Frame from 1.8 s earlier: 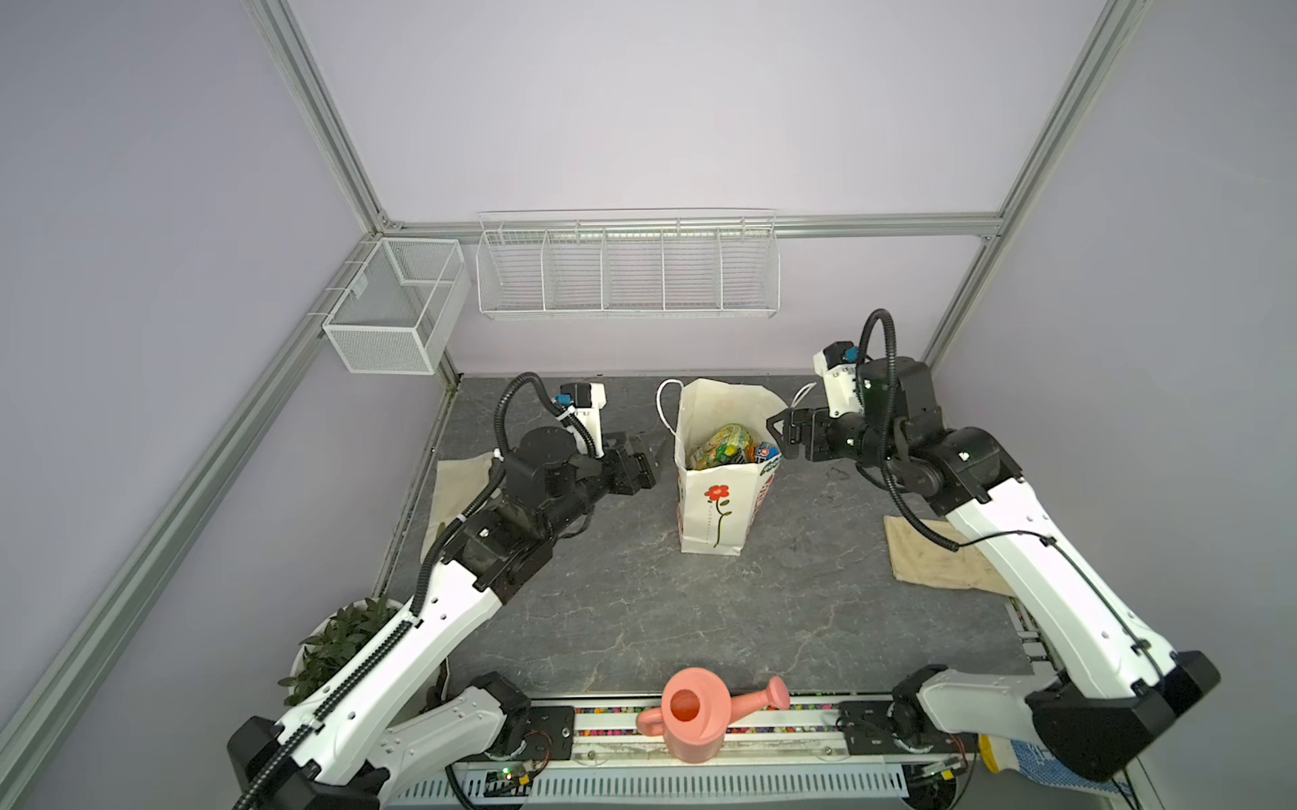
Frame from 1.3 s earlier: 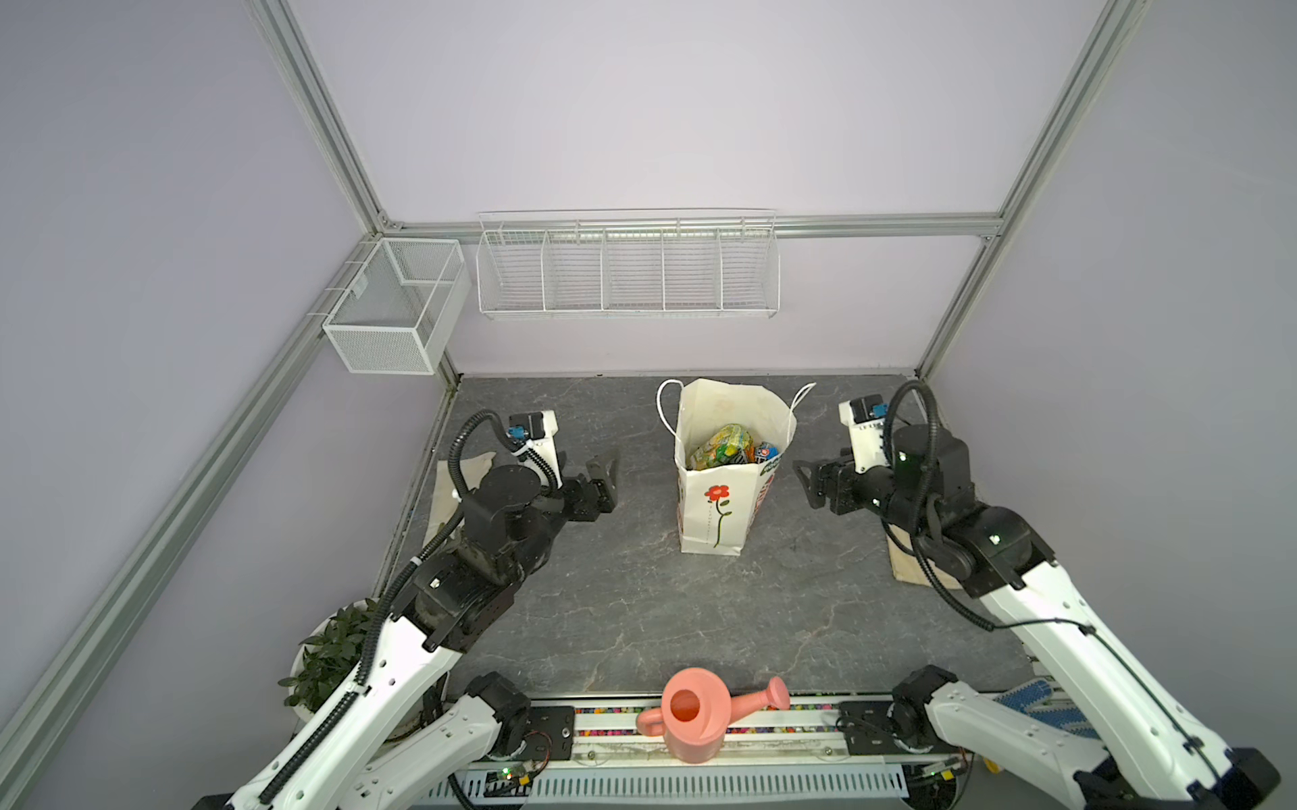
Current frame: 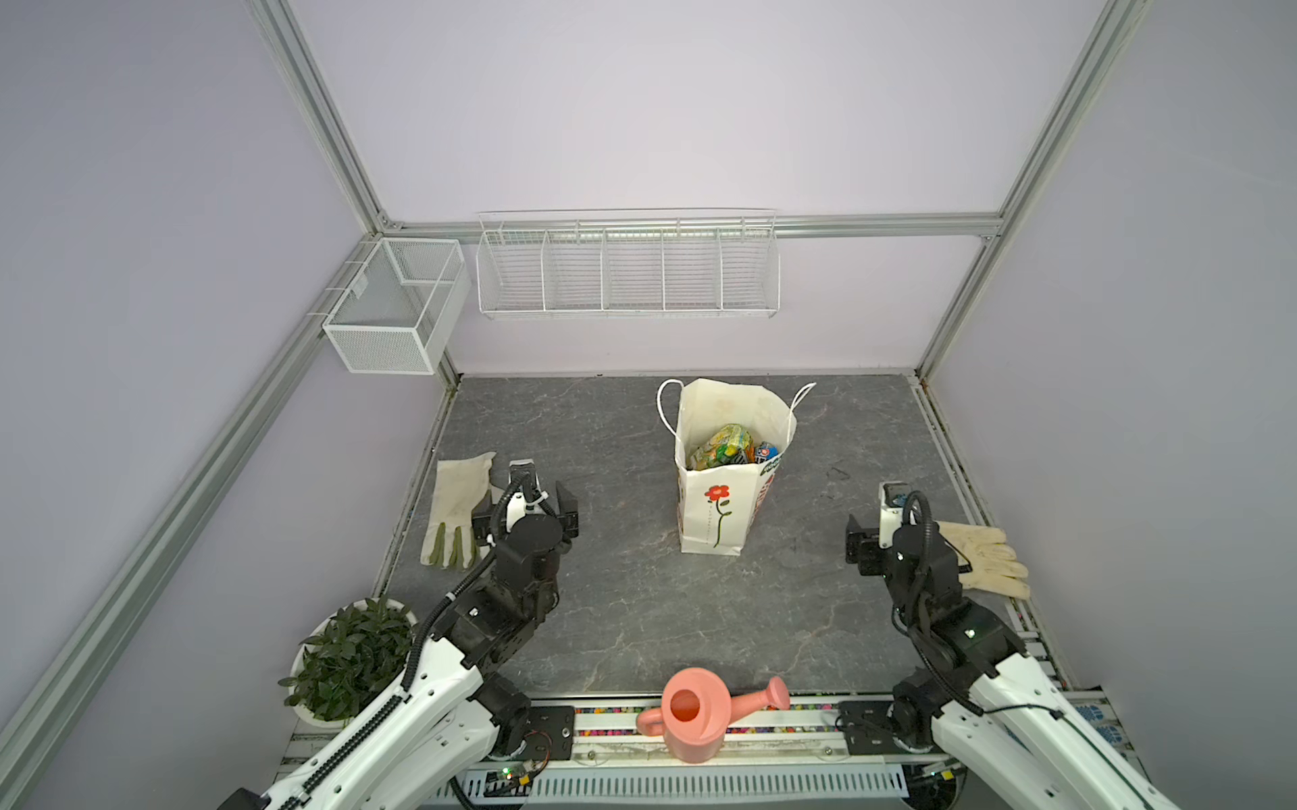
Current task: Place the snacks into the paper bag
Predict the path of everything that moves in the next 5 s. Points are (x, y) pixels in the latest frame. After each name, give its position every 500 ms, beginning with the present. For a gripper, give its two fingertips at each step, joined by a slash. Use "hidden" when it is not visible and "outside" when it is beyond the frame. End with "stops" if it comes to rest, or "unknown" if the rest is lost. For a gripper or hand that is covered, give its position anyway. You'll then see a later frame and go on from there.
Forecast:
left gripper: (523, 488)/(559, 484) (509, 500)/(547, 496) (499, 512)/(537, 506) (490, 517)/(529, 510) (484, 523)/(522, 513) (479, 529)/(516, 516) (474, 537)/(510, 518) (472, 538)/(509, 518) (472, 536)/(509, 516) (472, 533)/(509, 515) (472, 521)/(509, 504)
right gripper: (851, 516)/(884, 516) (857, 526)/(890, 526) (863, 535)/(896, 535) (870, 533)/(903, 535) (880, 529)/(913, 534) (890, 525)/(924, 533) (896, 524)/(931, 534) (898, 522)/(933, 533) (897, 519)/(932, 530) (883, 510)/(919, 518) (878, 500)/(914, 506)

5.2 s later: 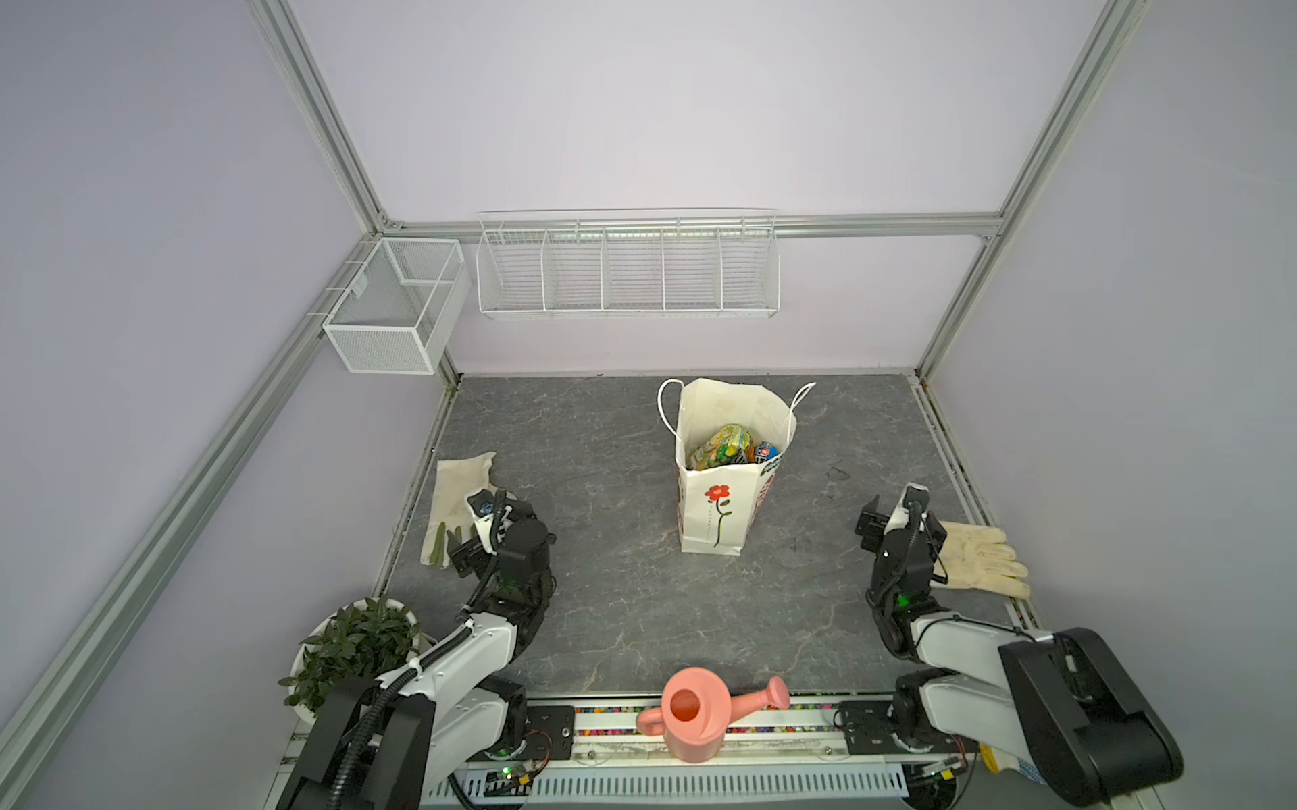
left gripper: (472, 514)/(509, 498) (470, 508)/(507, 492) (470, 502)/(507, 486) (487, 499)/(525, 487) (503, 495)/(541, 488) (502, 484)/(540, 477) (491, 470)/(530, 463) stops
right gripper: (878, 496)/(914, 502) (884, 492)/(918, 500) (873, 488)/(910, 494) (864, 485)/(901, 487) (857, 480)/(893, 480) stops

